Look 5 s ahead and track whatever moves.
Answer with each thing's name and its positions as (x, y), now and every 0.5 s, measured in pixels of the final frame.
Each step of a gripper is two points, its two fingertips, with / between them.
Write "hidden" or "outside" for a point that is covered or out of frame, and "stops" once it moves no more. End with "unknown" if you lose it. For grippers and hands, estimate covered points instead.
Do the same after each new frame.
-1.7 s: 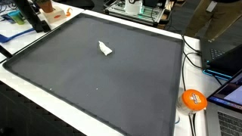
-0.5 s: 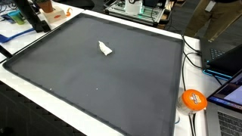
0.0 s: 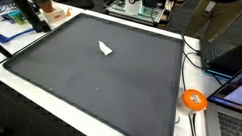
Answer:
crumpled white paper: (105, 49) (105, 49) (105, 49) (105, 49) (105, 49) (105, 49) (104, 49) (104, 51) (106, 49) (107, 45) (108, 44)
gripper: outside/(112, 3) (93, 1)/(111, 5) (97, 17)/(114, 20) (103, 28)/(119, 32) (103, 37)/(118, 42) (98, 45)/(112, 50) (99, 46)/(113, 51) (100, 49)/(109, 52) (104, 48)/(107, 49) (106, 43)/(113, 45) (106, 41)/(121, 44)

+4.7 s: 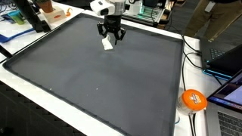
crumpled white paper: (107, 43) (108, 45) (109, 47) (109, 48) (107, 49) stops
gripper: (106, 42)/(115, 44) (110, 42)/(124, 45) (108, 48)/(122, 50) (106, 47)/(120, 49) (103, 30)/(120, 32) (106, 15)/(123, 18) (107, 10)/(124, 14) (105, 15)/(122, 19) (102, 15)/(119, 19) (99, 15)/(116, 20) (104, 22)/(120, 26)

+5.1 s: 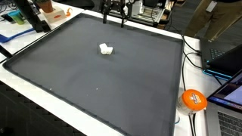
gripper: (105, 24)/(122, 28) (100, 21)/(117, 26) (96, 17)/(114, 23) (94, 18)/(112, 24) (93, 24)/(111, 31) (90, 32)/(106, 39) (89, 37)/(105, 45) (89, 39)/(104, 47) (88, 39)/(103, 48) (88, 42)/(103, 51) (89, 44)/(104, 52)

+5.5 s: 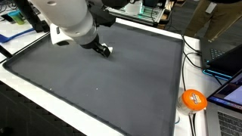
gripper: (89, 46)/(104, 55) (89, 49)/(103, 58) (89, 52)/(104, 61) (91, 48)/(107, 57) (93, 43)/(108, 52) (94, 44)/(109, 52) (94, 46)/(108, 55) (91, 44)/(106, 53) (90, 39)/(106, 47) (95, 21)/(111, 27) (98, 15)/(114, 20)

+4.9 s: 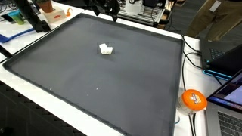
gripper: (98, 15)/(114, 20) (95, 13)/(111, 18) (92, 10)/(107, 14) (101, 8)/(116, 10) outside outside (93, 14)/(111, 14) (83, 22)/(100, 29) (93, 24)/(108, 32) (102, 27)/(117, 35) (113, 34)/(127, 43)

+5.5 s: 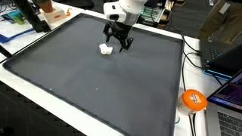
gripper: (107, 42)/(120, 51) (103, 47)/(112, 55) (103, 49)/(106, 52) (104, 49)/(107, 52) (105, 49)/(107, 51) (103, 42)/(113, 50) (107, 30)/(121, 40) (111, 26)/(125, 34) (108, 19)/(123, 28) (108, 19)/(122, 29) (109, 24)/(125, 28)

